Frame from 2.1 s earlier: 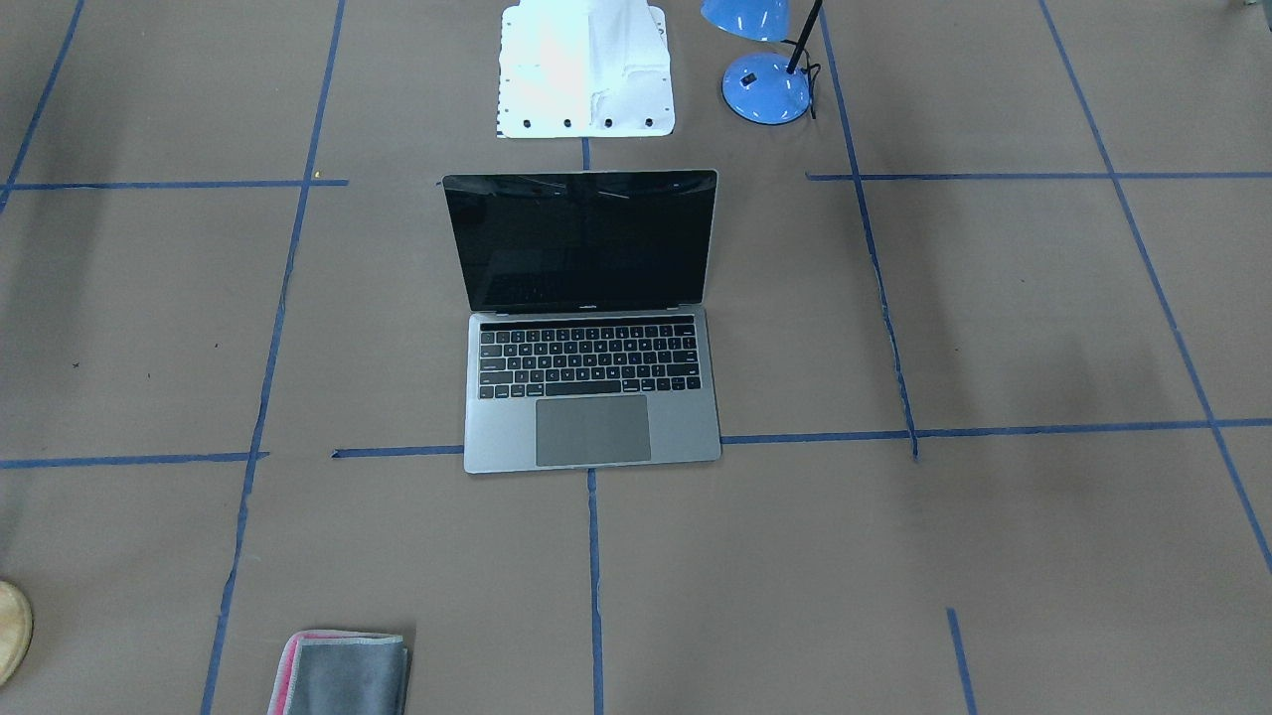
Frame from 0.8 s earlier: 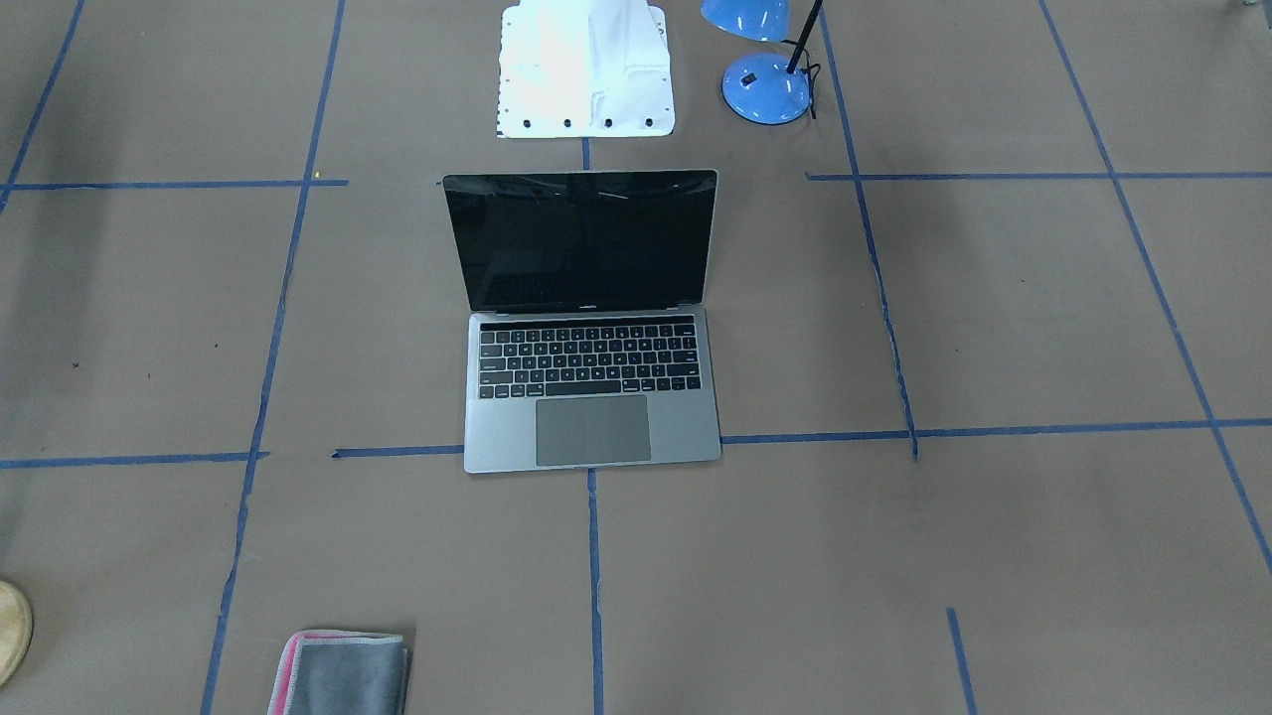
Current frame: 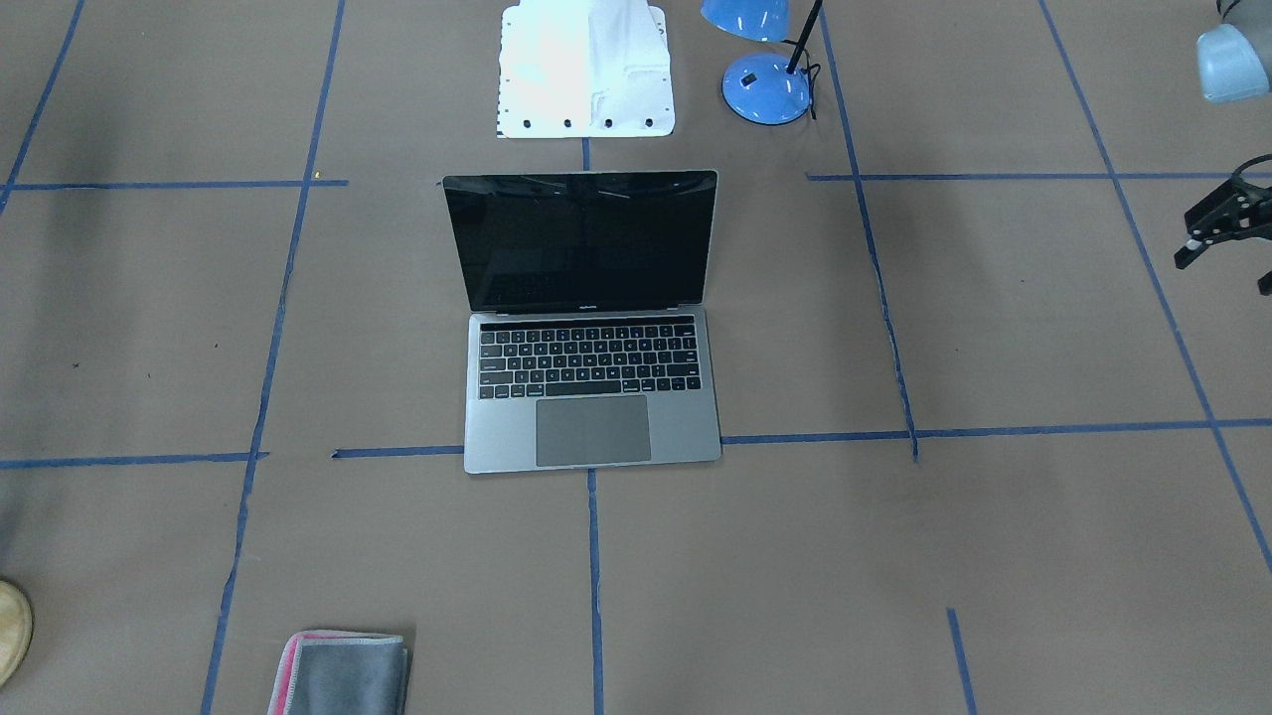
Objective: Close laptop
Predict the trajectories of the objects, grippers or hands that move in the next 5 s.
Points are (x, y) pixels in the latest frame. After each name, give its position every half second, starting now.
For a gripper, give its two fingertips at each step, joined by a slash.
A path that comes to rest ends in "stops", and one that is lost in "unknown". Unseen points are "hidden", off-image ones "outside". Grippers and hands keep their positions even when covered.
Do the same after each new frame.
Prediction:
robot's left gripper: (1258, 290)/(1181, 265) (1111, 280)/(1050, 257) (978, 237)/(922, 214) (875, 198)/(821, 174) (812, 188)/(768, 169) (728, 178)/(727, 178) (676, 168)/(676, 168) (663, 165)/(663, 165) (665, 167)/(664, 167) (670, 174)/(670, 174) (682, 189)/(682, 188)
robot's right gripper: outside (151, 222)/(93, 249) (290, 185)/(236, 211) (378, 143)/(325, 170) (436, 128)/(407, 147) (476, 149)/(476, 149) (488, 155)/(488, 155) (487, 173)/(487, 173) (480, 185)/(480, 185) stops

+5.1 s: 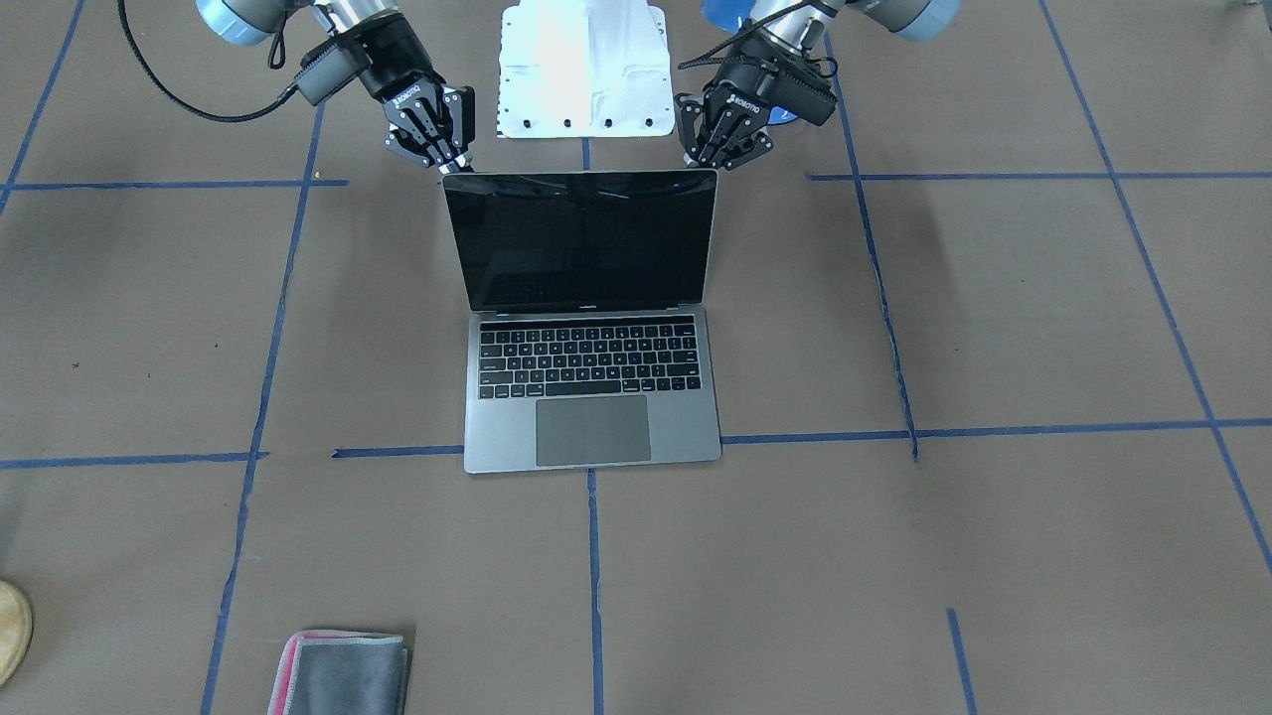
silver laptop: (586, 320) (587, 328) (588, 336) (588, 345) (589, 359) (590, 373) (590, 379) (590, 385) stops
robot's left gripper: (684, 190)/(683, 190) (693, 202)/(693, 201) (700, 214)/(699, 214) (694, 232)/(694, 231) (699, 258)/(698, 258) (703, 281)/(702, 281) (695, 309)/(695, 309) (694, 343)/(694, 343) (698, 379)/(697, 379) (706, 379)/(701, 379) (750, 366)/(692, 369)
robot's right gripper: (476, 189)/(476, 189) (473, 198)/(473, 198) (470, 206)/(470, 206) (478, 220)/(478, 220) (486, 249)/(486, 249) (490, 280)/(490, 280) (490, 312)/(490, 312) (494, 357)/(494, 357) (504, 403)/(504, 403) (513, 404)/(493, 402) (509, 373)/(440, 366)

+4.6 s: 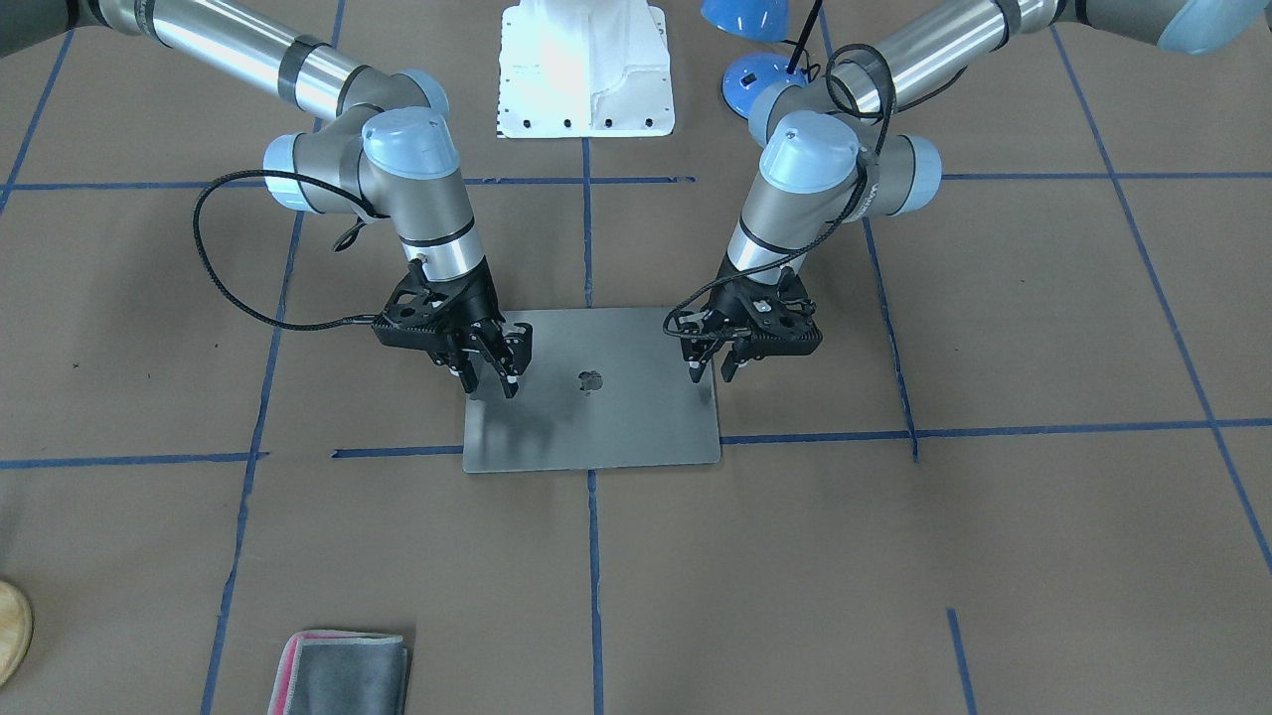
robot's left gripper: (717, 378)/(697, 378) (762, 358)/(696, 362) (835, 317)/(764, 319) (996, 266)/(919, 260) (1213, 248)/(1129, 233) outside outside outside stops
robot's right gripper: (516, 399)/(480, 395) (499, 363)/(426, 357) (411, 336)/(330, 339) (231, 325)/(138, 342) outside outside outside stops

